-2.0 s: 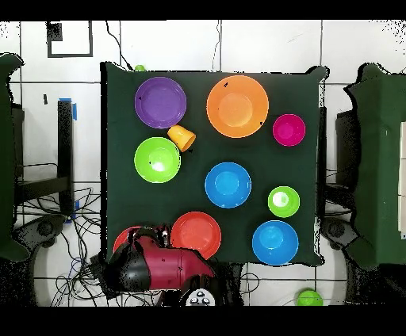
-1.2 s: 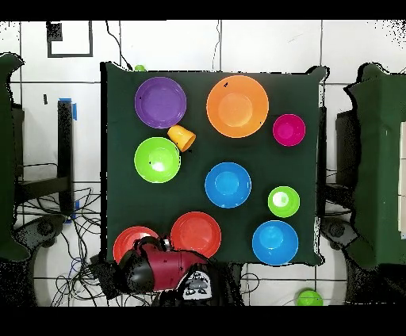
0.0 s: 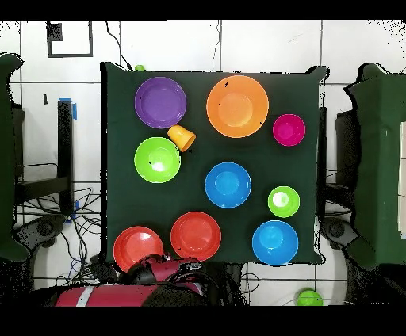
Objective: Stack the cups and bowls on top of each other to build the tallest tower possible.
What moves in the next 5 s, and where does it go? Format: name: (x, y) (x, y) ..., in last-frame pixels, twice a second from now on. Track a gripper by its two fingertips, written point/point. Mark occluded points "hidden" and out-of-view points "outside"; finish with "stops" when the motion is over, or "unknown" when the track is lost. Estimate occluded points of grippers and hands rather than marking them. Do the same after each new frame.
red bowl: (138, 250) (138, 269) (137, 264) (137, 260) (138, 245) (140, 224) (132, 217) (138, 205) (152, 208) (146, 200) (141, 185)
gripper: (155, 260)/(166, 258) (161, 261)/(161, 261) (161, 261)/(161, 261) (161, 261)/(161, 261) (162, 253)/(162, 253) (164, 233)/(164, 233) (157, 223)/(157, 223) (166, 214)/(166, 214) (183, 216)/(183, 216) (177, 205)/(177, 205) (170, 187)/(170, 187)

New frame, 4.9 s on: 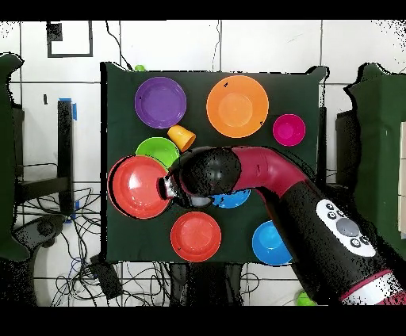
red bowl: (140, 187) (145, 176) (149, 164) (145, 141) (181, 147) (199, 150) stops
large green bowl: (157, 160) (157, 160) (157, 160) (157, 160) (157, 153) (149, 149) (138, 148) stops
yellow-orange cup: (182, 138) (182, 138) (182, 138) hidden (199, 113) (197, 111) (195, 108) stops
gripper: (171, 193)/(171, 193) (173, 181)/(173, 181) (179, 169)/(179, 169) (172, 144)/(173, 143) (164, 140)/(179, 138) (165, 141)/(179, 138) (165, 141)/(179, 138) (166, 150)/(181, 148) (170, 176)/(184, 173) (167, 183)/(181, 179) (158, 198)/(171, 193)

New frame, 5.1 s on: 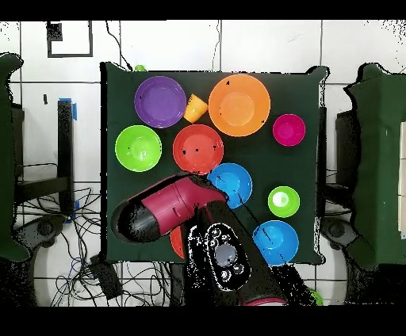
gripper: (160, 201)/(172, 196) (170, 202)/(182, 197) (177, 188)/(189, 183) (179, 180)/(192, 177) (180, 202)/(192, 200) (182, 215)/(194, 213) (187, 223)/(199, 221) (187, 226)/(198, 224) (188, 231)/(200, 230) (187, 234)/(198, 233) (185, 234)/(196, 233)

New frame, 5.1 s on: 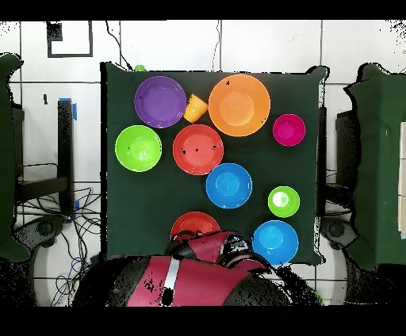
red bowl: (196, 236) (196, 236) (196, 236) (196, 236) (196, 236) (198, 237) (200, 238) (203, 238) stops
gripper: (185, 236)/(196, 235) (185, 240)/(196, 239) (183, 238)/(194, 237) (173, 232)/(185, 232) (158, 226)/(171, 225) (153, 235)/(164, 233) (160, 250)/(171, 248) (164, 252)/(175, 251) (167, 251)/(178, 249) (171, 246)/(182, 246) (172, 241)/(184, 240)

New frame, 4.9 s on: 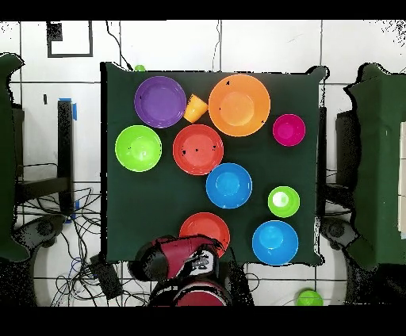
red bowl: (204, 237) (204, 237) (201, 235) (202, 235) (204, 238) (207, 253) (204, 235) (193, 195) (199, 183) (212, 185) (216, 188)
gripper: (172, 242)/(184, 241) (171, 240)/(182, 239) (175, 243)/(179, 242) (178, 240)/(179, 240) (180, 243)/(180, 243) (182, 263)/(182, 263) (179, 250)/(179, 250) (171, 213)/(171, 213) (175, 195)/(175, 195) (187, 194)/(187, 194) (192, 196)/(192, 196)

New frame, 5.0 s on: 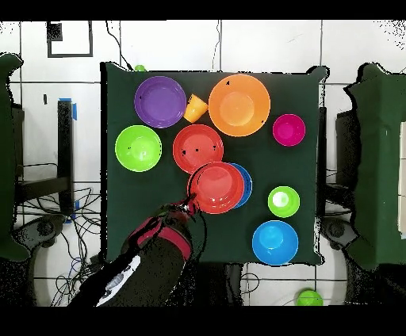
red bowl: (216, 188) (221, 189) (235, 193) (232, 190) (230, 190) (230, 190) (230, 189) (228, 190) stops
gripper: (192, 196)/(192, 196) (195, 198)/(195, 198) (212, 199)/(212, 199) (213, 204)/(214, 204) (205, 205)/(216, 203) (201, 203)/(212, 202) (207, 199)/(207, 199) (205, 199)/(205, 199) (202, 199)/(208, 199) (197, 200)/(208, 198) (192, 204)/(204, 204)

